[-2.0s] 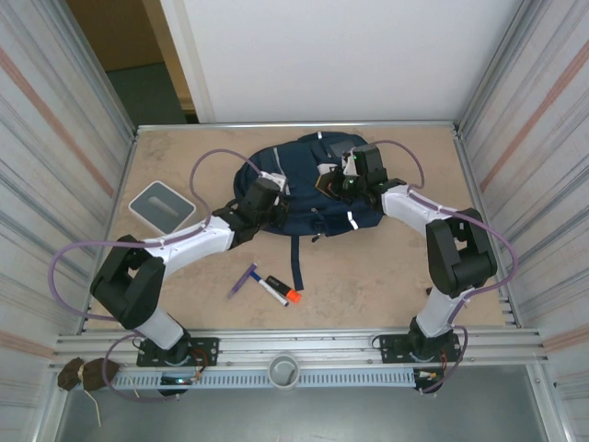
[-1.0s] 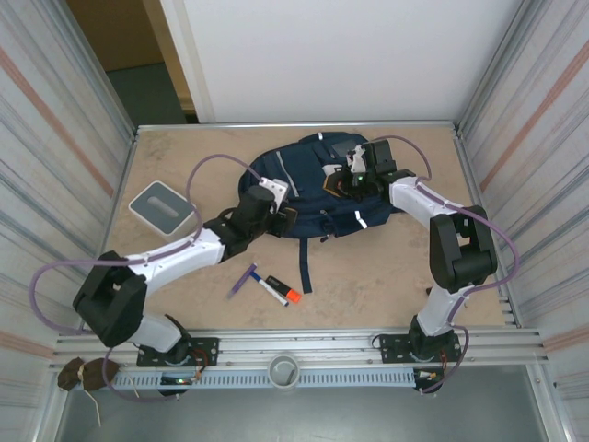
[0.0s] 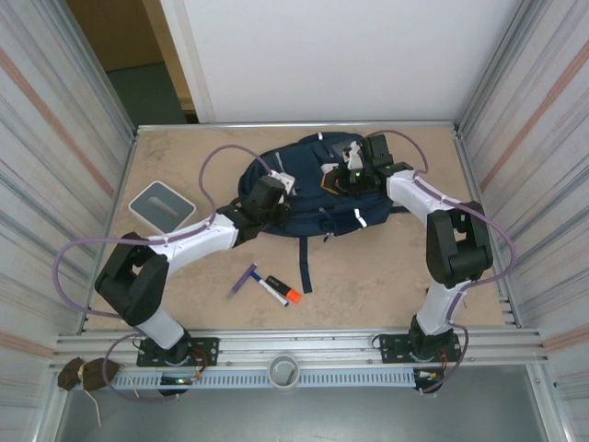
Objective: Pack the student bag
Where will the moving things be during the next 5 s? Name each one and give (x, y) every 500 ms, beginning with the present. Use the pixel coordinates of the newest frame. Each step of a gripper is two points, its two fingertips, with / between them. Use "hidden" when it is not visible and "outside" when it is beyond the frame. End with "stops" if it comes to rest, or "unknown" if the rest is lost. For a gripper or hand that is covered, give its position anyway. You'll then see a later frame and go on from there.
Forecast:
robot's left gripper: (281, 202)/(284, 204) (277, 202)/(279, 204) (269, 201)/(270, 201) (289, 211)/(290, 212) (312, 217)/(312, 218) (305, 218)/(305, 219) (281, 209)/(282, 210) (324, 224)/(325, 224) (317, 225)/(318, 225) (270, 218)/(270, 218) (262, 205)/(272, 210)
robot's right gripper: (323, 184)/(323, 185) (322, 185)/(322, 185) (322, 186)/(322, 186) (326, 177)/(329, 179) (336, 188)/(346, 196) (335, 198)/(335, 198) (345, 190)/(345, 191) (349, 181)/(359, 187) (353, 193)/(354, 194) (353, 192)/(354, 193) (352, 186)/(353, 186)

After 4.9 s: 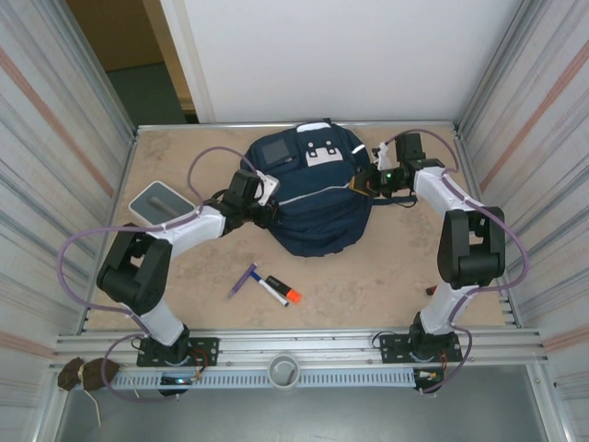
orange and black highlighter: (283, 289) (283, 289) (283, 289) (283, 289) (283, 289) (283, 289) (283, 289) (290, 285) (304, 269) (316, 226) (325, 186)
robot's left gripper: (267, 207)/(271, 209) (290, 196)/(305, 217) (307, 189)/(316, 207) (312, 192)/(313, 195) (303, 174)/(304, 175) (304, 171)/(305, 172) (304, 171)/(305, 172) (304, 171)/(305, 172) (304, 172)/(305, 173) (306, 164)/(307, 165) (317, 167)/(318, 167)
robot's right gripper: (352, 186)/(352, 187) (350, 181)/(350, 182) (349, 179)/(349, 180) (349, 178)/(357, 181) (326, 225)/(343, 220) (285, 289)/(299, 274) (278, 293)/(289, 279) (286, 287)/(294, 277) (306, 279)/(311, 273) (323, 209)/(329, 209) (324, 177)/(328, 182)

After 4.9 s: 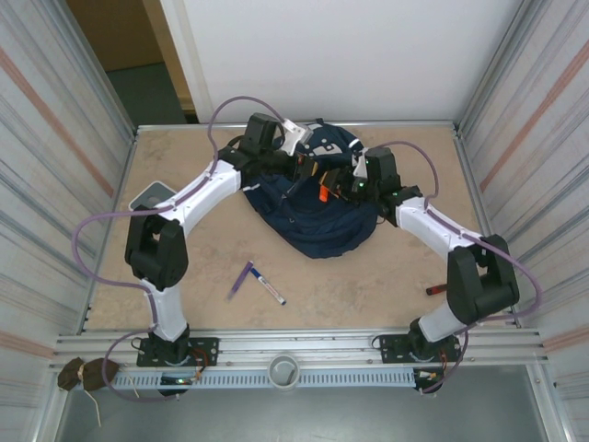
white marker with blue cap: (268, 286) (268, 286) (268, 286) (268, 286) (274, 277) (294, 242) (313, 206) (325, 185) stops
purple pen: (240, 280) (240, 280) (240, 280) (240, 280) (240, 280) (240, 280) (240, 280) (240, 280) (240, 280) (244, 280) (255, 282)
robot's right gripper: (322, 181)/(327, 185) (321, 171)/(330, 179) (282, 248)/(298, 240) (258, 292)/(269, 281) (275, 283)/(277, 281) (317, 224)/(319, 224) (337, 181)/(339, 183) (337, 172)/(344, 179) (284, 252)/(300, 244) (232, 277)/(257, 260) (239, 282)/(264, 265)

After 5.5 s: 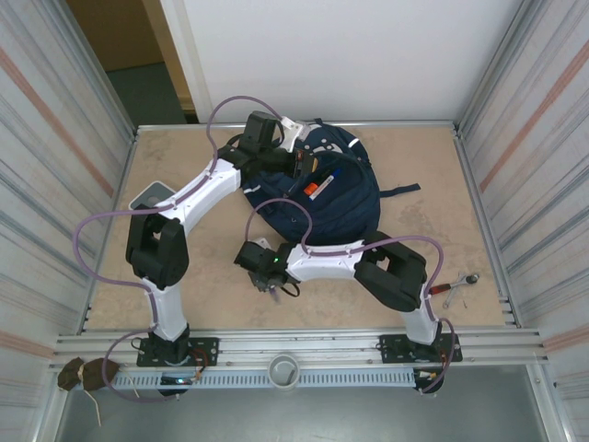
purple pen: (266, 283) (288, 264) (320, 210) (330, 176) hidden hidden hidden hidden hidden hidden hidden
robot's left gripper: (315, 164)/(316, 164) (315, 164)/(316, 164) (316, 164)/(317, 164) (317, 165)/(318, 166) (320, 180)/(321, 180) (310, 200)/(323, 214) (262, 175)/(277, 181) (290, 193)/(300, 195) (308, 213)/(311, 214) stops
robot's right gripper: (262, 278)/(270, 273) (284, 266)/(288, 265) (338, 190)/(341, 192) (330, 167)/(336, 176) (364, 173)/(377, 182) (354, 198)/(373, 205) (351, 208)/(367, 215) (370, 193)/(375, 195) (361, 170)/(370, 173) (348, 213)/(364, 214) (322, 233)/(335, 233)

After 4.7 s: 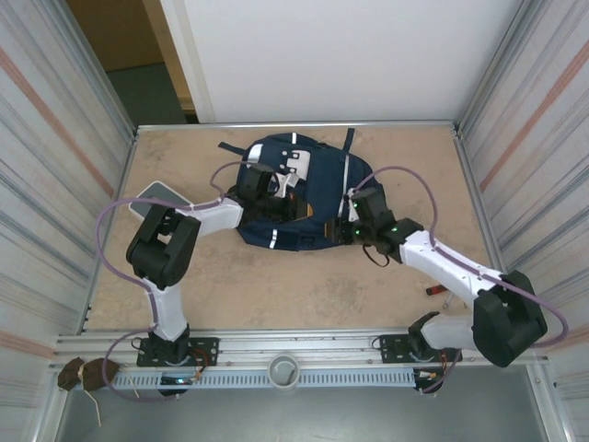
navy blue backpack: (309, 192) (309, 192) (309, 192) (309, 192) (307, 194) (305, 195) (304, 195) (302, 195) (300, 196) (298, 198) (294, 199)
robot's left gripper: (311, 214)/(312, 214) (311, 214)/(312, 214) (311, 214)/(312, 214) (309, 214)/(309, 213) (305, 212)/(306, 212) (290, 198)/(297, 199) (315, 201)/(320, 218) (322, 217)/(322, 223) (315, 217)/(315, 220) (310, 213)/(311, 226) (317, 215)/(322, 234)
robot's right gripper: (330, 229)/(343, 228) (325, 235)/(336, 234) (330, 233)/(336, 232) (336, 228)/(336, 228) (347, 226)/(348, 225) (343, 230)/(343, 230) (339, 230)/(339, 230) (338, 231)/(338, 231) (346, 223)/(347, 223) (344, 224)/(344, 224) (337, 225)/(337, 225)

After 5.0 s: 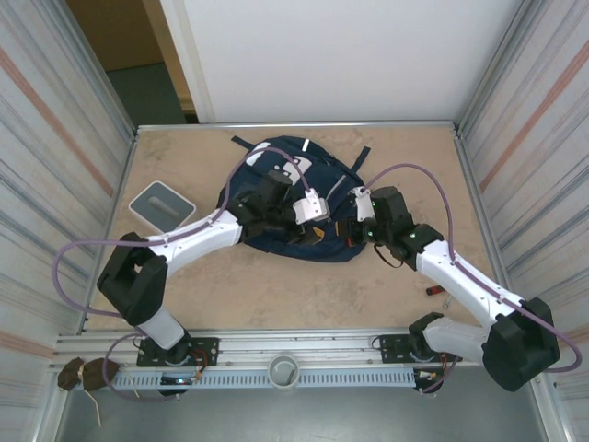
navy blue backpack: (294, 199) (294, 199) (294, 199) (294, 199) (294, 199) (297, 202) (305, 205) (305, 207) (302, 209) (298, 209) (294, 210)
robot's left gripper: (318, 215)/(322, 234) (320, 226)/(320, 226) (318, 225)/(318, 226) (318, 225)/(318, 226) (313, 225)/(313, 226) (296, 217)/(299, 223) (306, 213)/(313, 230) (298, 221)/(298, 222) (290, 213)/(295, 229) (311, 223)/(311, 226) (304, 222)/(304, 224)
robot's right gripper: (337, 225)/(337, 225) (337, 226)/(337, 226) (331, 227)/(334, 226) (329, 226)/(332, 225) (336, 223)/(336, 223) (342, 219)/(342, 219) (329, 226)/(329, 226) (356, 218)/(356, 218) (343, 221)/(343, 221) (333, 224)/(333, 224) (334, 214)/(334, 214)

